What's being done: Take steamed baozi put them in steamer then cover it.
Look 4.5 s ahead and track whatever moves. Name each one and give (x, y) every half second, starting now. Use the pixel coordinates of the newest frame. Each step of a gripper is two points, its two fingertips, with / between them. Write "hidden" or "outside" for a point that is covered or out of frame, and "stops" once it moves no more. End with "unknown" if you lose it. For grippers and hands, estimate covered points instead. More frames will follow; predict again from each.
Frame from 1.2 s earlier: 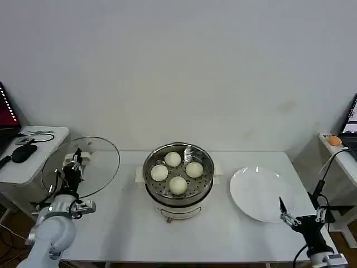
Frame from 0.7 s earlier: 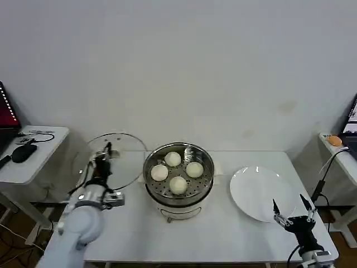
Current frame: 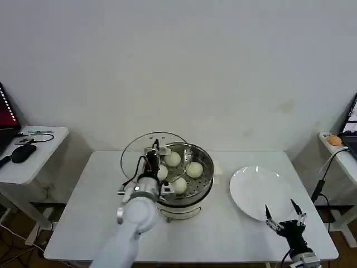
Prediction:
glass lid with white handle: (156, 160) (167, 164) (177, 167) (178, 169) stops
robot's left gripper: (161, 141)/(161, 141) (178, 148)/(178, 148) (183, 150)/(183, 150) (185, 152)/(185, 152) (184, 145)/(185, 160) (175, 146)/(179, 160) (154, 159)/(172, 173) (104, 182)/(129, 185) (95, 207)/(120, 208) (92, 218)/(117, 218)
robot's right gripper: (267, 202)/(289, 197) (263, 203)/(284, 199) (262, 204)/(283, 199) (260, 205)/(281, 200) (258, 205)/(279, 200) (259, 206)/(280, 201) (256, 209)/(277, 204) (249, 214)/(270, 209) (240, 218)/(261, 213) (235, 222)/(255, 217)

